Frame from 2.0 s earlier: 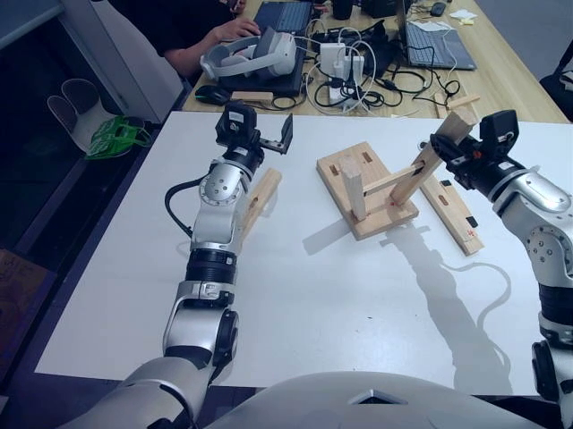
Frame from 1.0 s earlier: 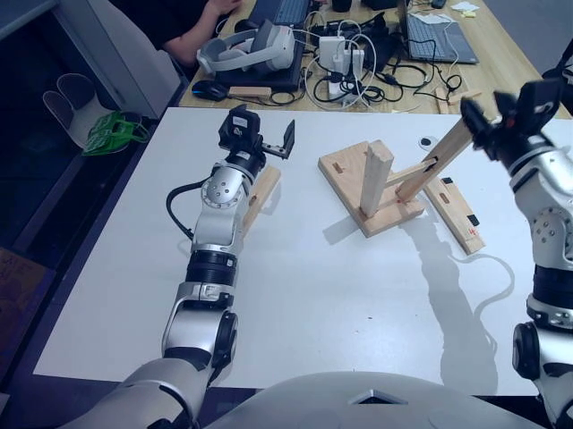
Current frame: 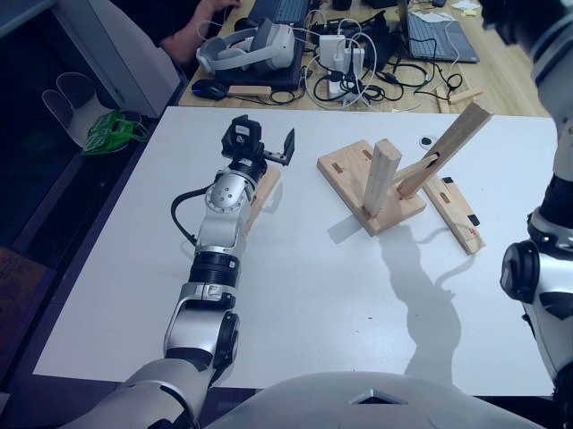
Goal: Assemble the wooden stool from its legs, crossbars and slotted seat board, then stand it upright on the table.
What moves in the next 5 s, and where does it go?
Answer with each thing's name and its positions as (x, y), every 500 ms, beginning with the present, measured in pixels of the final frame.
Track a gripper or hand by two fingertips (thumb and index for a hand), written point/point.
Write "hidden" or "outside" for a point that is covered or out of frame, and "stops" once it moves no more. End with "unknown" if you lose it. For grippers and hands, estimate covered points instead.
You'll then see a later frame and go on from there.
partly assembled wooden stool: (390, 174) (393, 174) (394, 171) (396, 167) (397, 167) (397, 165) (425, 182) (457, 204) (440, 200) (424, 196) (414, 194)
wooden leg marked 4: (451, 209) (451, 210) (451, 210) (451, 209) (450, 209) hidden (462, 203) (475, 196) (477, 195) (479, 194) (469, 190)
wooden crossbar with black ends: (461, 201) (461, 202) (461, 202) (460, 201) (459, 202) hidden (470, 196) (481, 189) (483, 188) stops
left gripper: (244, 115)/(294, 128) (233, 115)/(288, 123) (228, 116)/(284, 122) (233, 116)/(287, 124) (238, 116)/(290, 125) (234, 123)/(287, 128) (236, 126)/(290, 130) (235, 128)/(289, 132) (221, 112)/(279, 116) (206, 96)/(268, 100) (203, 100)/(264, 101)
right gripper: (479, 0)/(512, 0) (408, 76)/(435, 63) (391, 74)/(421, 60) (426, 61)/(456, 54) (379, 142)/(399, 124) (276, 127)/(299, 100) (378, 129)/(416, 121) (483, 128)/(535, 132) (512, 143)/(550, 150) (541, 158)/(564, 168) (537, 185)/(562, 193)
person's hand: (230, 0)/(240, 2) (242, 12)/(253, 17) (249, 16)/(260, 24) (248, 14)/(259, 22) (246, 14)/(257, 21) (243, 5)/(254, 10) (240, 8)/(250, 12) (230, 0)/(239, 0) stops

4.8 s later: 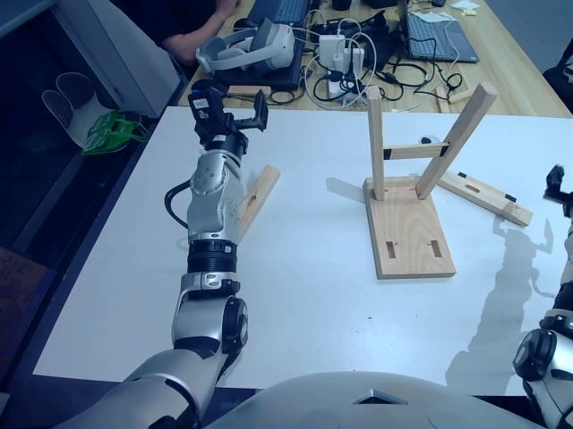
partly assembled wooden stool: (414, 194) (414, 194) (414, 194) (414, 194) (414, 194) (413, 194) (408, 194) (404, 195) (398, 196) stops
wooden leg marked 4: (480, 194) (454, 183) (443, 179) (443, 179) (438, 179) (432, 179) (427, 179) (423, 178) (418, 180) stops
wooden crossbar with black ends: (487, 187) (485, 189) (484, 190) (484, 190) (475, 186) (463, 180) (458, 178) (452, 176) (448, 173) stops
left gripper: (197, 87)/(261, 90) (212, 121)/(268, 118) (220, 134)/(273, 129) (225, 130)/(280, 129) (228, 129)/(284, 128) (230, 129)/(285, 129) (232, 128)/(287, 130) (234, 128)/(289, 131) stops
right gripper: (559, 167)/(571, 179) (505, 211)/(546, 213) (491, 220)/(540, 218) (484, 207)/(530, 204) (474, 203)/(520, 200) (467, 203)/(514, 201) (453, 201)/(497, 197) (442, 201)/(484, 195) (448, 215)/(485, 205) (454, 202)/(494, 198) (443, 196)/(473, 189)

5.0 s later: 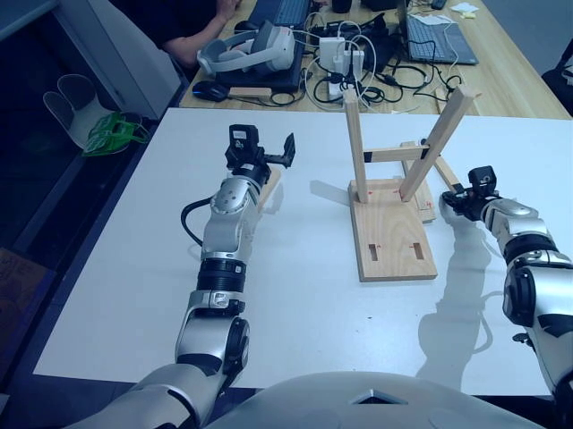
wooden leg marked 3: (249, 210) (249, 210) (249, 210) (249, 210) (249, 210) (249, 210) (249, 210) (249, 210) (249, 210) (252, 209) (261, 208)
wooden crossbar with black ends: (446, 173) (446, 173) (437, 188) (416, 123) (396, 59) (374, 10) (346, 23) (297, 61) (259, 159) (256, 181) (263, 179)
left gripper: (237, 130)/(293, 133) (238, 130)/(294, 133) (230, 131)/(286, 133) outside outside outside (288, 0)/(304, 0) (265, 3)/(280, 7) (258, 115)/(266, 120) (261, 142)/(269, 147) (267, 140)/(274, 144)
right gripper: (443, 196)/(473, 189) (449, 195)/(461, 190) (442, 213)/(454, 207) (422, 155)/(440, 144) (403, 98)/(425, 80) (383, 56)/(409, 33) (365, 78)/(387, 55) (370, 119)/(402, 85) (363, 119)/(417, 71) (360, 115)/(419, 65) (361, 112)/(420, 64)
person's hand: (231, 0)/(240, 0) (245, 13)/(257, 21) (244, 11)/(256, 19) outside outside outside outside (220, 4)/(232, 9) (242, 13)/(253, 20) (246, 16)/(258, 24) (246, 16)/(258, 24)

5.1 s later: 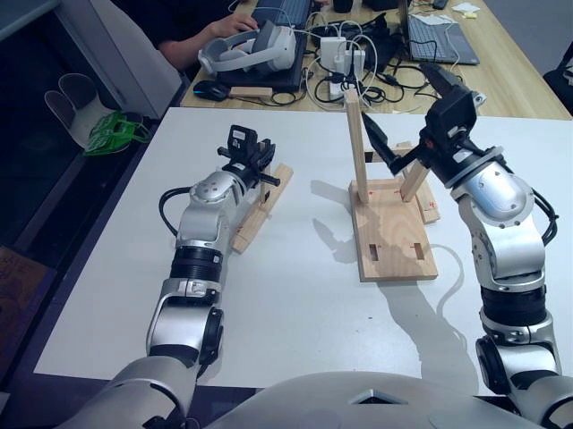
wooden leg marked 3: (262, 207) (277, 198) (275, 193) stops
wooden crossbar with black ends: (265, 179) (278, 167) (276, 162) (273, 163) stops
left gripper: (268, 139)/(275, 144) (278, 131)/(285, 134) (276, 127)/(283, 129) (273, 129)/(281, 131) (271, 131)/(278, 132) (270, 124)/(281, 127) (254, 94)/(285, 102) (270, 36)/(301, 43) (275, 68)/(302, 70) (261, 84)/(287, 86) (257, 24)/(286, 28)
right gripper: (362, 112)/(421, 63) (356, 101)/(417, 49) (352, 103)/(411, 49) (352, 105)/(409, 50) (351, 106)/(407, 51) (351, 107)/(407, 52) (354, 107)/(412, 55) (379, 75)/(447, 26) (373, 81)/(440, 30) (371, 86)/(436, 35) (370, 86)/(434, 36)
person's hand: (246, 16)/(258, 24) (241, 10)/(252, 14) (235, 0)/(245, 0) (236, 0)/(247, 0) (236, 0)/(247, 0) (236, 0)/(247, 0) (236, 0)/(247, 0) (235, 0)/(245, 0) (236, 0)/(246, 0) (237, 0)/(248, 0) outside

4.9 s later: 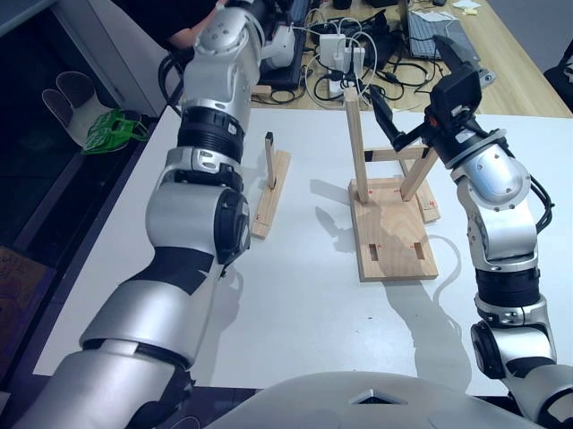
wooden leg marked 3: (271, 194) (270, 198) (270, 195) (270, 195) (288, 194) (288, 194) (286, 193) (283, 192) (272, 177) (233, 108) (213, 64)
wooden crossbar with black ends: (270, 161) (268, 166) (268, 162) (285, 164) (321, 191) (321, 191) (319, 192) (317, 194) (308, 179) (273, 99) (257, 41)
left gripper: (258, 4)/(287, 8) (254, 105)/(281, 105) (238, 21)/(268, 22) (257, 147)/(281, 147) (283, 139)/(308, 144) (280, 156)/(314, 165) (280, 165)/(311, 174) (281, 169)/(302, 175) (273, 159)/(285, 162) (223, 99)/(237, 94) (197, 55)/(209, 48)
right gripper: (370, 86)/(434, 36) (372, 88)/(435, 37) (369, 87)/(432, 37) (366, 93)/(432, 45) (368, 92)/(433, 45) (362, 97)/(427, 54) (357, 103)/(420, 61) (352, 111)/(413, 67) (348, 117)/(403, 74) (345, 117)/(380, 80) (329, 156)/(340, 134)
person's hand: outside (239, 0)/(250, 3) outside (235, 0)/(245, 0) (237, 0)/(247, 0) (236, 0)/(246, 0) (235, 0)/(245, 0) (235, 0)/(245, 0) (236, 1)/(246, 2) (240, 7)/(251, 12) (246, 13)/(258, 21)

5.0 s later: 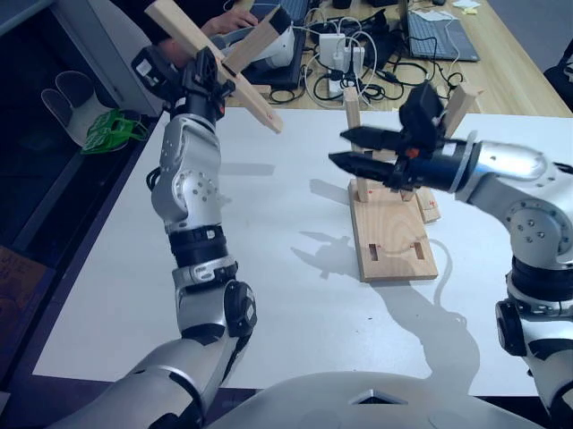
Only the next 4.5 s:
partly assembled wooden stool: (397, 196) (397, 196) (393, 198) (369, 184) stops
wooden leg marked 3: (213, 64) (258, 106) (243, 101) (258, 84) (281, 127) (300, 161) (301, 157) (307, 154) (309, 163) (311, 168)
wooden crossbar with black ends: (257, 41) (304, 90) (292, 83) (310, 69) (326, 127) (339, 173) (342, 163) (348, 164) (351, 177) (352, 184)
left gripper: (197, 55)/(209, 48) (237, 97)/(251, 90) (225, 91)/(238, 86) (238, 70)/(253, 64) (264, 113)/(280, 112) (285, 147)/(302, 149) (287, 142)/(304, 142) (294, 140)/(311, 141) (296, 150)/(313, 152) (298, 156)/(315, 158)
right gripper: (329, 156)/(340, 134) (322, 195)/(327, 192) (436, 261)/(440, 258) (379, 231)/(382, 229) (389, 223)/(393, 220) (397, 216)/(401, 214) (396, 216)/(399, 214) (396, 214)/(399, 212) stops

